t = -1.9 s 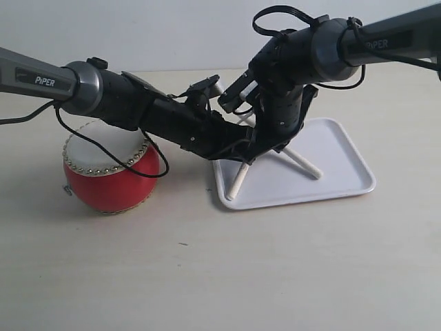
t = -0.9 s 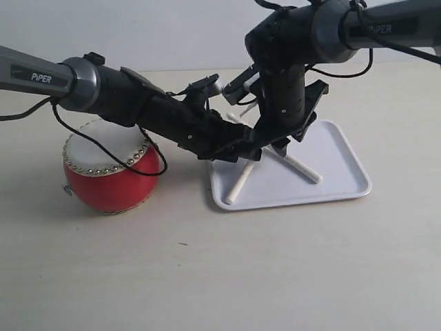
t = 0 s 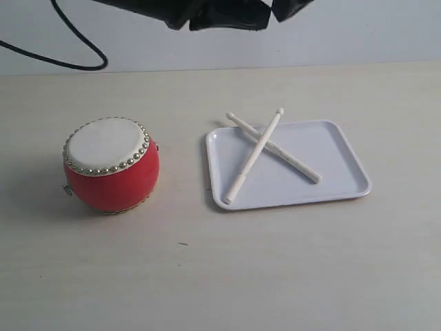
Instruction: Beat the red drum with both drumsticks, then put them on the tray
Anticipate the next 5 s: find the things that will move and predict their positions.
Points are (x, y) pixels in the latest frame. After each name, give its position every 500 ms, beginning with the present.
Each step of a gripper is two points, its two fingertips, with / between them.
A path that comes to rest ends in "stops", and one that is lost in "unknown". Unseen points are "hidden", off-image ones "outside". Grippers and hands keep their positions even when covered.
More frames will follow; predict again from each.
robot's left gripper: (272, 21)/(272, 21) outside outside outside outside outside outside outside outside outside outside
robot's right gripper: (279, 15)/(279, 15) outside outside outside outside outside (425, 214)/(426, 214) stops

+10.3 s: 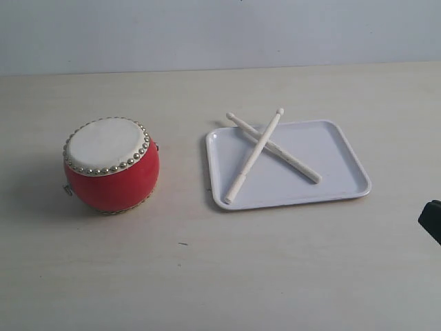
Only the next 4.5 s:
robot's right gripper: (425, 215)/(425, 215) (428, 228)/(428, 228) (433, 231)/(434, 230) outside outside stops

